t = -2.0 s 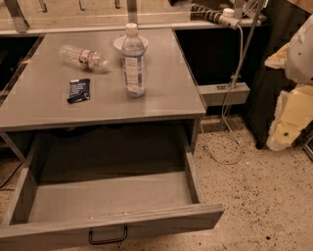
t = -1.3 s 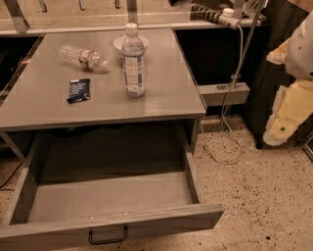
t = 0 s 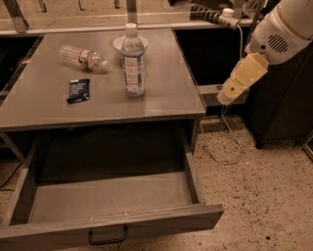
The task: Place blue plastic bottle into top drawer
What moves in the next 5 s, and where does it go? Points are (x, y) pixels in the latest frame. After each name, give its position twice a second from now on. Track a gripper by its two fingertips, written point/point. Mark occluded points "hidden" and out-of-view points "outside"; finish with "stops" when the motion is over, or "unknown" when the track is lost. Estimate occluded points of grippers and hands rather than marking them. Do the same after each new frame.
robot gripper with yellow fingers: (223, 100)/(246, 50) (203, 99)/(226, 53) (180, 96)/(202, 54) (165, 95)/(187, 55) (162, 95)/(184, 56) (143, 90)/(170, 56) (134, 84)/(162, 53) (128, 79)/(156, 51) (124, 76)/(151, 50) (120, 74)/(147, 48) (121, 69)/(137, 53)

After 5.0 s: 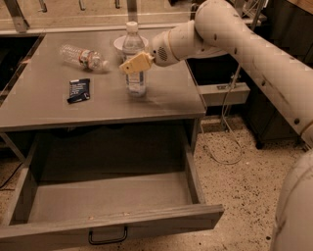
clear plastic bottle with blue label: (134, 63) (134, 62) (140, 62) (148, 63) (152, 71) (154, 85) (157, 98) (151, 119) (139, 140) (121, 159) (114, 165)
robot gripper with yellow fingers: (121, 69)/(137, 53) (122, 68)/(135, 55) (127, 69)/(138, 56) (134, 70)/(145, 58) (138, 80)/(149, 67) (140, 93)/(151, 79) (141, 107)/(154, 91) (135, 127)/(149, 112) (122, 147)/(138, 132) (104, 165)/(123, 151) (98, 170)/(120, 156)

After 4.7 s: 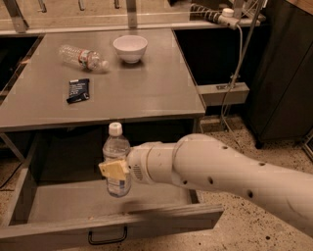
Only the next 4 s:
clear plastic bottle with blue label: (117, 163) (113, 166) (113, 166) (116, 165) (120, 166) (122, 168) (124, 170) stops
robot gripper with yellow fingers: (100, 168)/(120, 154) (97, 171)/(119, 157) (98, 170)/(122, 156) (101, 168)/(126, 155) (106, 168)/(132, 155) (108, 170)/(134, 158) (110, 171)/(136, 160) stops

